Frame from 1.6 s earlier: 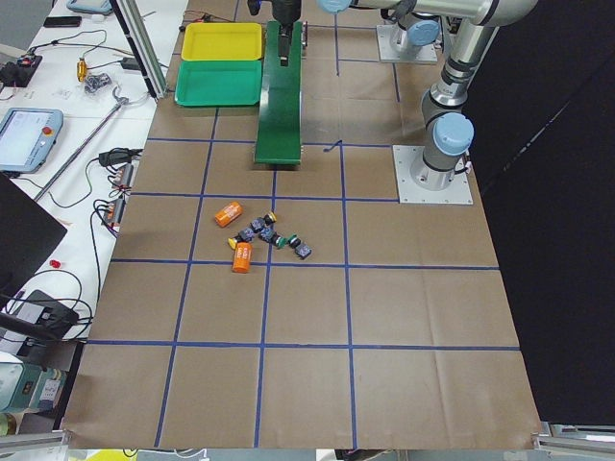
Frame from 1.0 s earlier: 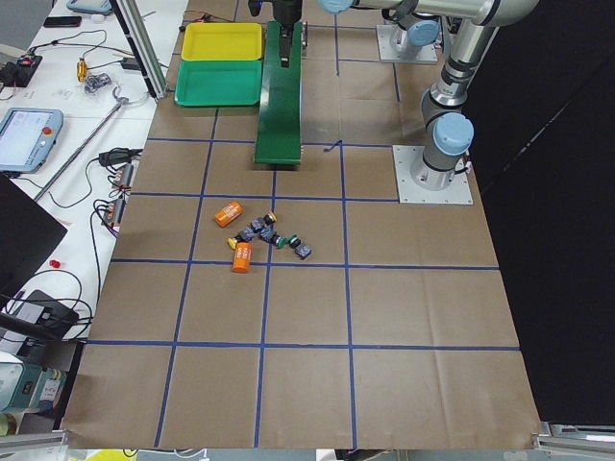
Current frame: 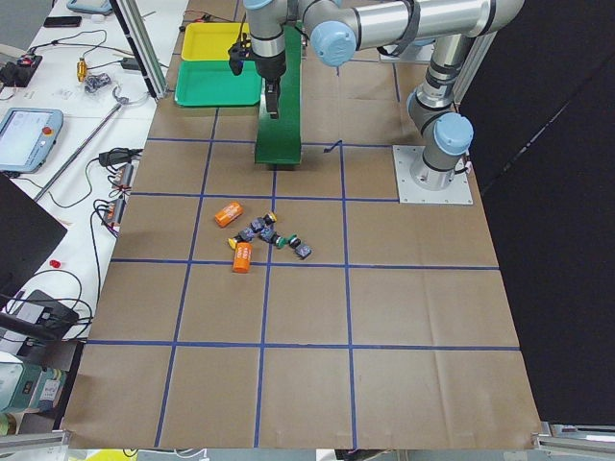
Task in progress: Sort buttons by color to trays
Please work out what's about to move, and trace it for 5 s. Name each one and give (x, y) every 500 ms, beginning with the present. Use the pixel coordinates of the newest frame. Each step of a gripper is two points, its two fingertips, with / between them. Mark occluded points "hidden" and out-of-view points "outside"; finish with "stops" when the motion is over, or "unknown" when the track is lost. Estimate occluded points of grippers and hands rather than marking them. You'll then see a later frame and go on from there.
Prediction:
green push button: (300, 247) (300, 247) (300, 247) (300, 247) (300, 247) (300, 247) (296, 242) (286, 206) (276, 160) (277, 148) (279, 136)
robot's left gripper: (275, 119)/(277, 97) (277, 160)/(287, 136) (279, 205)/(295, 182) (283, 239)/(301, 218) (294, 256)/(311, 235) (297, 258)/(310, 242) (296, 252)/(303, 243) (282, 215)/(292, 208) (272, 165)/(283, 162) (273, 141)/(284, 141) (271, 138)/(288, 138)

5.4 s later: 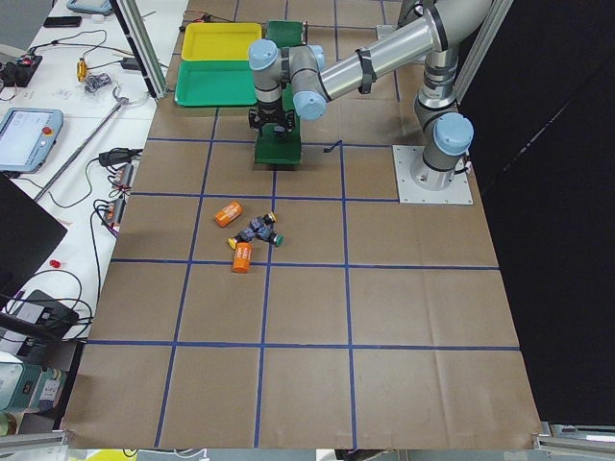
green push button: (280, 127) hidden hidden (282, 99) (283, 90) (283, 81) (282, 71) (280, 60) (277, 50) (266, 52) (251, 60)
orange cylinder: (242, 257) (242, 257) (242, 257) (242, 257) (242, 257) (242, 257) (243, 244) (243, 227) (244, 210) (253, 188) (265, 163)
robot's left gripper: (263, 137)/(286, 137) (251, 167)/(278, 165) (239, 206)/(268, 203) (228, 236)/(258, 236) (232, 255)/(260, 256) (232, 258)/(260, 260) (230, 256)/(256, 257) (232, 257)/(247, 259) (237, 225)/(252, 226) (248, 174)/(262, 174) (269, 142)/(282, 143)
robot's right gripper: (307, 0)/outside (313, 10)/(292, 5) (307, 20)/(284, 19) (301, 29)/(278, 28) (295, 50)/(272, 48) (295, 70)/(273, 67) (296, 73)/(276, 71) (289, 67)/(276, 66) (284, 59)/(274, 59) (275, 44)/(265, 42) (249, 51)/(239, 48)

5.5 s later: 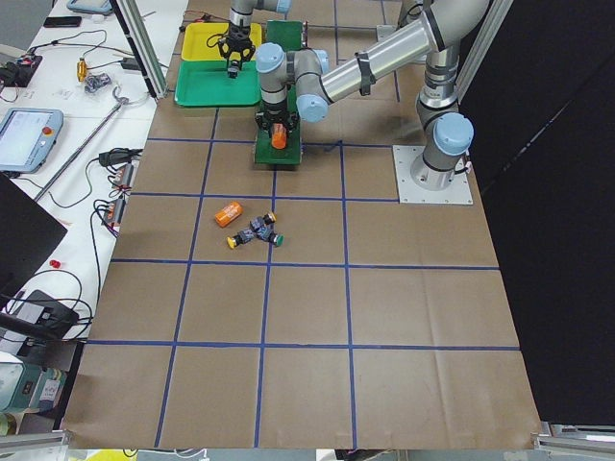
green push button: (234, 68) (239, 82) stops
orange cylinder: (279, 135) (280, 124) (281, 114) (282, 104) (283, 95) (284, 87) (284, 78) (284, 70) (285, 61) (285, 53) (286, 45)
orange cylinder: (228, 214) (228, 214) (228, 214) (228, 214) (228, 214) (228, 213) (231, 201) (235, 190) (251, 169) (267, 147) (279, 130)
robot's left gripper: (273, 138)/(287, 138) (253, 142)/(279, 144) (228, 152)/(249, 162) (214, 177)/(233, 189) (216, 197)/(235, 210) (220, 206)/(238, 218) (224, 209)/(235, 215) (235, 184)/(247, 189) (265, 154)/(279, 155) (275, 138)/(288, 138) (267, 135)/(288, 135)
robot's right gripper: (239, 71)/(228, 68) (244, 63)/(222, 58) (265, 43)/(242, 39) (288, 27)/(265, 23) (297, 15)/(273, 14) (298, 15)/(274, 13) (299, 16)/(275, 15) stops

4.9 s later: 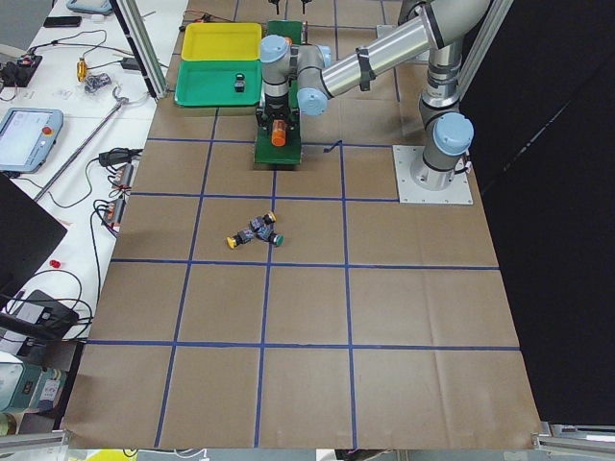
orange cylinder: (285, 47) (286, 40) (286, 34) (286, 27) (288, 22) (290, 18) stops
orange cylinder: (279, 133) (280, 122) (281, 112) (282, 102) (283, 93) (283, 85) (284, 76) (284, 68) (285, 60) (285, 52) (285, 44)
yellow push button: (263, 222) (263, 222) (263, 222) (263, 222) (263, 222) (263, 223) (263, 220) (264, 194) (266, 171) (270, 154) (274, 137)
robot's left gripper: (270, 135)/(289, 135) (259, 151)/(285, 148) (257, 177)/(284, 175) (256, 192)/(279, 201) (257, 213)/(278, 225) (258, 215)/(277, 226) (261, 218)/(268, 223) (259, 203)/(268, 207) (266, 160)/(275, 161) (273, 138)/(282, 138) (266, 143)/(285, 141)

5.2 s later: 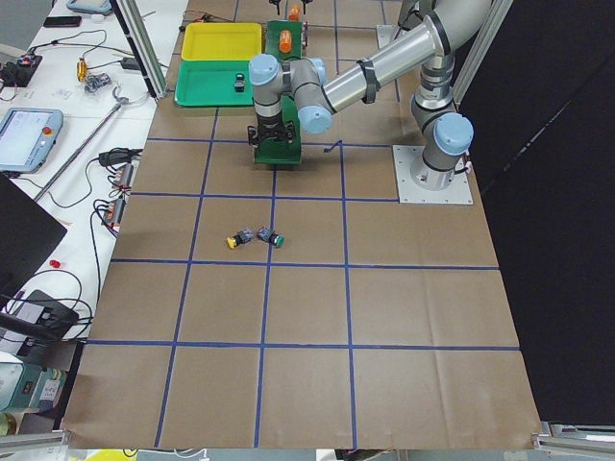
orange cylinder: (285, 41) (286, 34) (286, 27) hidden hidden hidden hidden (264, 17) stops
yellow push button: (276, 130) (277, 119) (278, 109) (278, 101) (279, 92) (280, 83) (280, 73) (273, 62) (258, 48) (242, 35) (235, 38)
green push button: (271, 237) (271, 237) (271, 237) (271, 237) (271, 237) (271, 235) (273, 223) (274, 203) (275, 175) (276, 146) (277, 130)
robot's left gripper: (261, 152)/(287, 148) (263, 196)/(288, 186) (264, 219)/(283, 202) (261, 234)/(276, 215) (262, 243)/(276, 224) (264, 245)/(275, 230) (267, 237)/(274, 228) (270, 197)/(278, 190) (271, 147)/(282, 144) (273, 137)/(284, 137) (262, 137)/(286, 136)
robot's right gripper: (303, 17)/(280, 17) (304, 20)/(280, 20) (295, 41)/(272, 39) (292, 61)/(269, 59) (290, 82)/(267, 80) (290, 85)/(268, 84) (291, 77)/(270, 76) (281, 64)/(273, 64) (264, 35)/(257, 34) (241, 27)/(234, 26) (245, 31)/(228, 29)

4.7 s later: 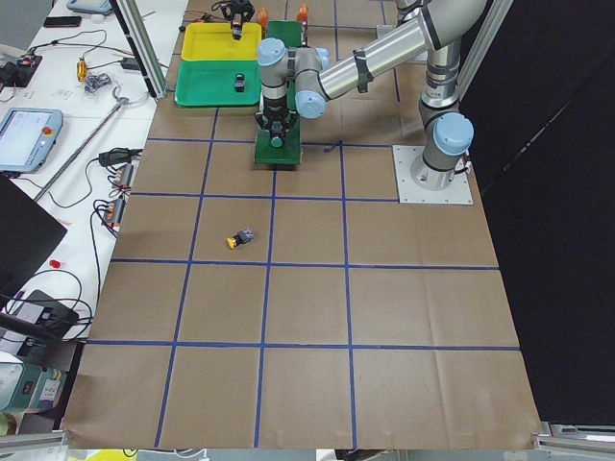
yellow push button: (236, 30) (235, 43) stops
green push button: (277, 135) (277, 127) (278, 117) (280, 107) (280, 99) (280, 91) (281, 83) (281, 73) (272, 62) (260, 52) (247, 41)
yellow push button: (240, 238) (240, 238) (240, 238) (240, 239) (240, 241) (239, 243) (239, 234) (252, 191) (263, 164) (271, 148) (280, 132)
robot's left gripper: (272, 137)/(284, 137) (257, 143)/(283, 143) (241, 172)/(266, 179) (233, 209)/(254, 221) (235, 229)/(254, 242) (241, 235)/(253, 243) (240, 228)/(250, 233) (249, 185)/(260, 188) (266, 146)/(277, 146) (274, 136)/(285, 136) (267, 130)/(287, 127)
robot's right gripper: (240, 31)/(232, 30) (246, 27)/(226, 24) (259, 28)/(237, 24) (280, 36)/(258, 32) (290, 41)/(267, 38) (297, 54)/(274, 52) (299, 69)/(277, 67) (297, 76)/(275, 75) (293, 68)/(275, 68) (280, 56)/(271, 55) (251, 44)/(241, 42)

